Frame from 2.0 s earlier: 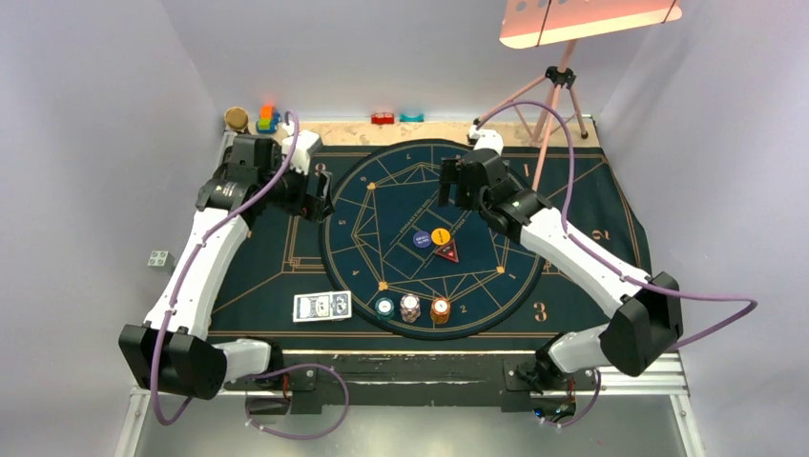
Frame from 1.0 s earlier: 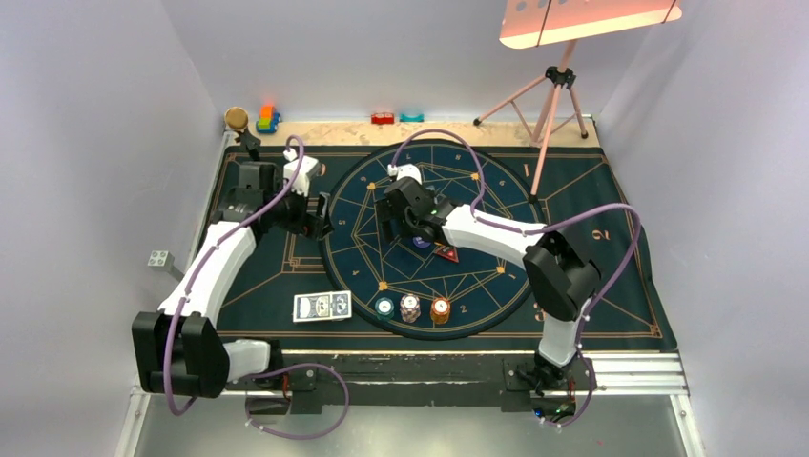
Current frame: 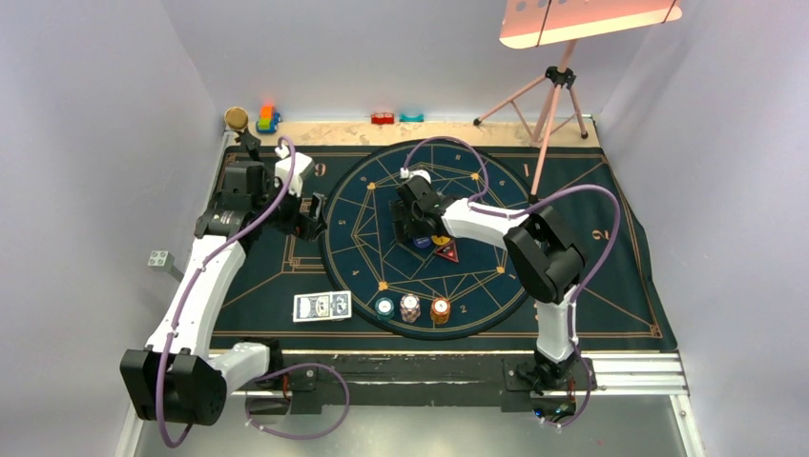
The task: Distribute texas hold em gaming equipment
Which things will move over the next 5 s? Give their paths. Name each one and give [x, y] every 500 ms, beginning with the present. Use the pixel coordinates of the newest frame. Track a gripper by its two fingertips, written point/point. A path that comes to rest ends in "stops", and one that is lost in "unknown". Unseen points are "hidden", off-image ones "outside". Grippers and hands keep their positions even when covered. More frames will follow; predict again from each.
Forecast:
blue round blind button: [421, 239] [421, 239] hidden [359, 247] stops
yellow round blind button: [440, 236] hidden hidden hidden hidden hidden [440, 236] [440, 236] [443, 228] [450, 207] [453, 182]
right gripper: [401, 242]/[418, 240] [406, 246]/[424, 243] [400, 253]/[415, 249] [360, 250]/[375, 246] [344, 250]/[366, 245] [389, 243]/[410, 240] [422, 240]/[443, 240] [427, 243]/[446, 243] [434, 233]/[450, 233] [441, 209]/[457, 209] [445, 183]/[461, 183]

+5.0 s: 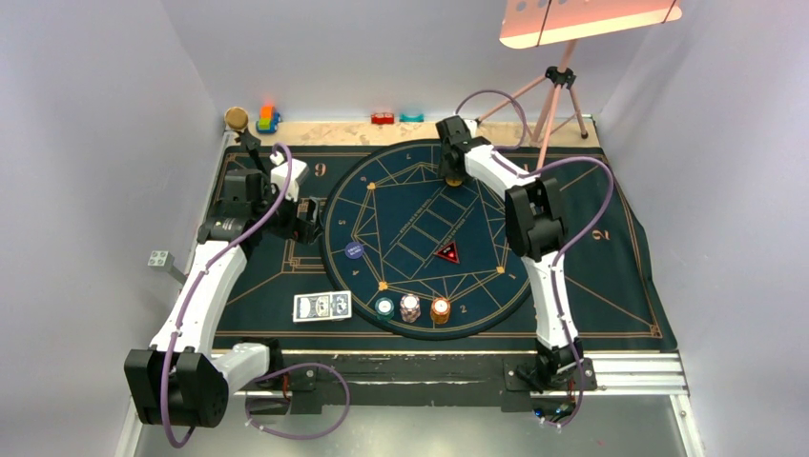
red triangular marker: [447, 252] [447, 252] [447, 252] [448, 253] [469, 260] [490, 266] [502, 270] hidden hidden hidden hidden
right gripper: [445, 181]/[461, 181] [444, 206]/[464, 208] [421, 250]/[441, 249] [430, 254]/[447, 252] [429, 253]/[448, 251] [429, 252]/[448, 250] [408, 271]/[428, 264] [376, 302]/[395, 291] [373, 312]/[393, 299] stops

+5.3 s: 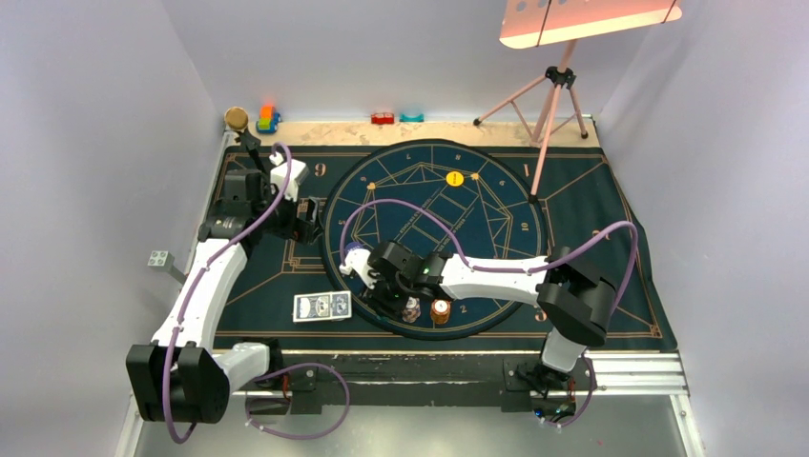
right gripper: [379, 313]/[392, 303] [374, 290]/[387, 281] [369, 263]/[381, 255] [365, 248]/[379, 240] [363, 247]/[381, 238] [372, 303]/[389, 291] [374, 311]/[392, 299] stops

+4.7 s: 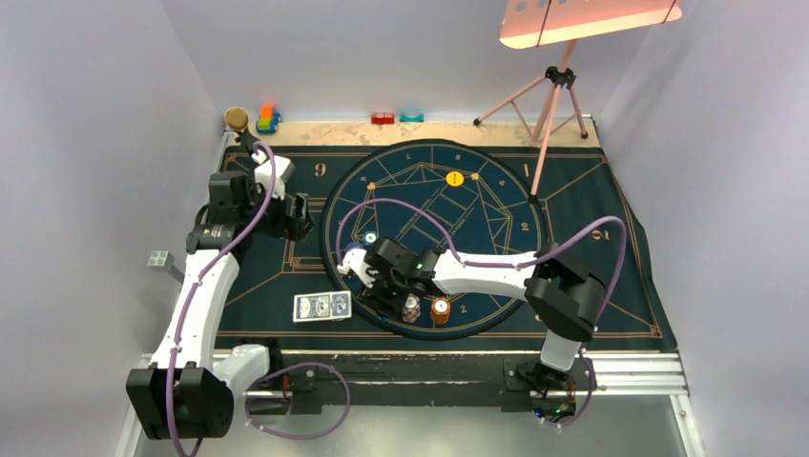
right gripper: [379, 314]/[392, 304] [379, 312]/[392, 302] [386, 293]/[400, 285] [425, 246]/[439, 242] [459, 203]/[474, 203] [427, 219]/[444, 214] [398, 238]/[417, 229] [389, 273]/[405, 264] [379, 309]/[394, 299] [380, 301]/[394, 292] [392, 284]/[406, 277]

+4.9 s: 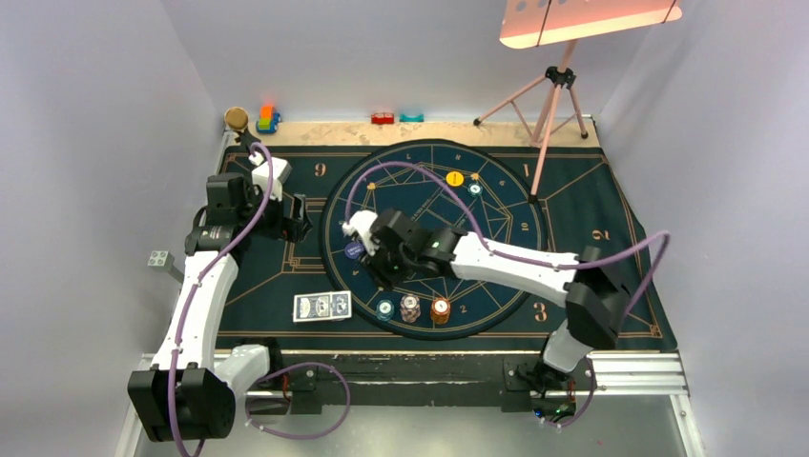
right gripper: [383, 285]/[397, 278] [464, 274]/[480, 275] [473, 289]/[488, 291] [464, 281]/[484, 284] [422, 299]/[442, 293] [400, 313]/[418, 303] [402, 314]/[418, 305] [404, 313]/[418, 304] [396, 300]/[410, 291] [373, 272]/[387, 265] [366, 259]/[381, 252]

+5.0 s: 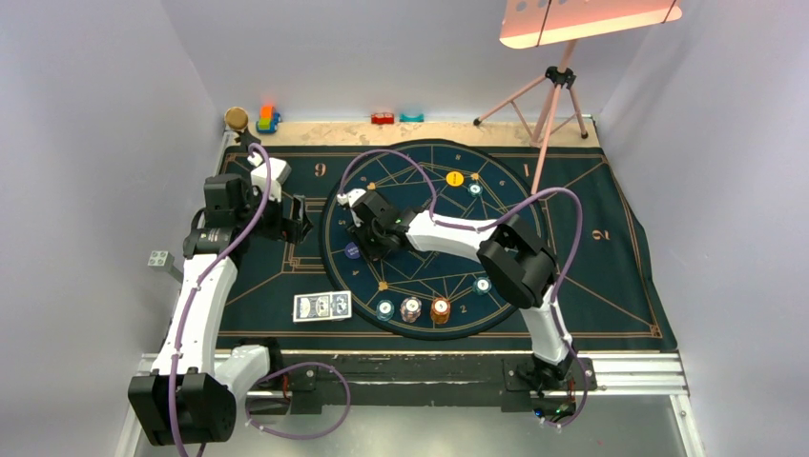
pink poker chips: [411, 308] [411, 308] [411, 308] [411, 308] [411, 308] [411, 308] [411, 308] hidden hidden hidden [445, 187]
right gripper: [367, 259]/[380, 252] [364, 260]/[382, 252] [363, 258]/[382, 249] [380, 282]/[399, 272] [400, 321]/[418, 308] [402, 319]/[420, 308] [406, 315]/[420, 307] [412, 296]/[426, 288] [438, 215]/[452, 213] [441, 187]/[456, 186] [436, 187]/[453, 186]

